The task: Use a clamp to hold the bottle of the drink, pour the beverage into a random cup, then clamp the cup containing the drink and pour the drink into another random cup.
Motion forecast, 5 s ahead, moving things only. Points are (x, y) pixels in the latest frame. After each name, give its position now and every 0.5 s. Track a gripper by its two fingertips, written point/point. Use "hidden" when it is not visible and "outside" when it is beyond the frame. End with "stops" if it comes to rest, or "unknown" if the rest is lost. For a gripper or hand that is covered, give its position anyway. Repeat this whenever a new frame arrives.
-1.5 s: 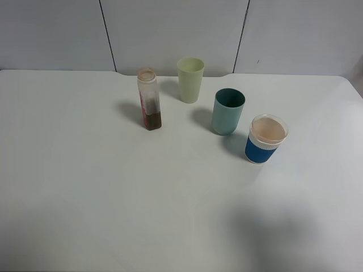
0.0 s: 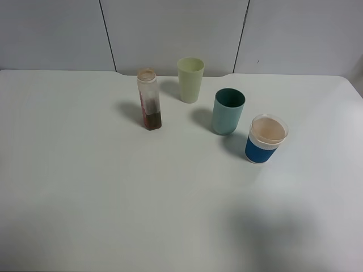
left gripper: outside outside outside (152, 118)/(155, 123) (148, 116)/(160, 122) (143, 113)/(165, 121) (138, 110)/(169, 119) (132, 105)/(172, 110) (125, 100)/(174, 101) (127, 98)/(171, 96) (134, 97)/(164, 95)

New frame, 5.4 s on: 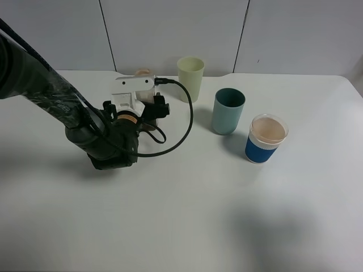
clear plastic drink bottle: (146, 101) (146, 100) (148, 101) (136, 84) (124, 62) (151, 51) (192, 56) (223, 75) (233, 78) (243, 79) (244, 75)
left gripper: (134, 96)/(159, 95) (134, 100)/(158, 100) (136, 100)/(160, 104) (124, 85)/(149, 92) (110, 63)/(134, 76) (141, 43)/(158, 65) (186, 43)/(192, 71) (219, 61)/(221, 89) (229, 64)/(230, 91) (240, 64)/(239, 92) (244, 61)/(239, 89)

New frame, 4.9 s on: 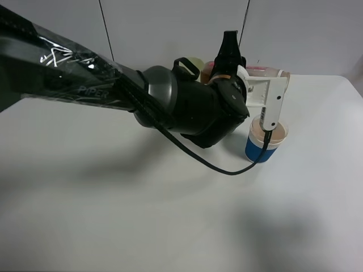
clear plastic drink bottle: (244, 76) (244, 72) (244, 69) (244, 67) (243, 65) (242, 64) (241, 62) (241, 61) (240, 58) (238, 56) (237, 55)
left gripper: (243, 62)/(239, 90) (246, 58)/(239, 85) (247, 55)/(238, 82) (247, 54)/(237, 80) (246, 53)/(236, 79) (246, 52)/(235, 77) (246, 51)/(235, 76) (246, 49)/(234, 74) (246, 48)/(233, 72) (245, 46)/(231, 69) (246, 45)/(229, 67)

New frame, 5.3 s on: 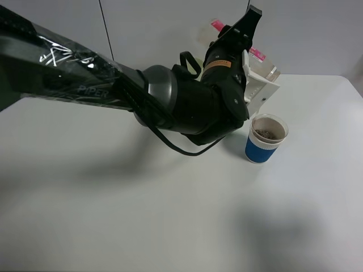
clear plastic drink bottle: (238, 53) (245, 52) (250, 48) (215, 42) (147, 43) (105, 56) (80, 69) (75, 84) (87, 101) (91, 103) (94, 102)
left gripper: (247, 44)/(230, 66) (254, 42)/(236, 64) (255, 35)/(241, 62) (210, 27)/(211, 60) (134, 35)/(157, 64) (87, 61)/(118, 75) (67, 74)/(98, 83) (65, 89)/(93, 95) (77, 104)/(101, 110) (81, 105)/(104, 111) (84, 103)/(107, 109)

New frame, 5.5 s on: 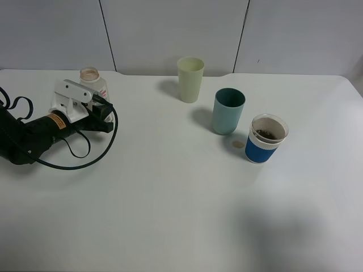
left gripper: (86, 102)/(110, 108) (80, 100)/(117, 109) (71, 102)/(119, 114) outside outside outside outside outside outside outside outside

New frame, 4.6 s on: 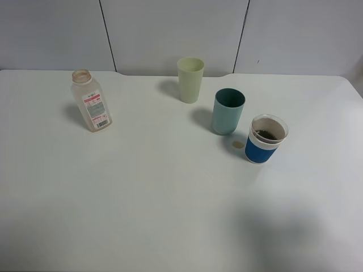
right gripper: outside outside outside outside outside outside outside outside (258, 99)/(258, 92) (260, 108)/(259, 101) (261, 118)/(261, 112)

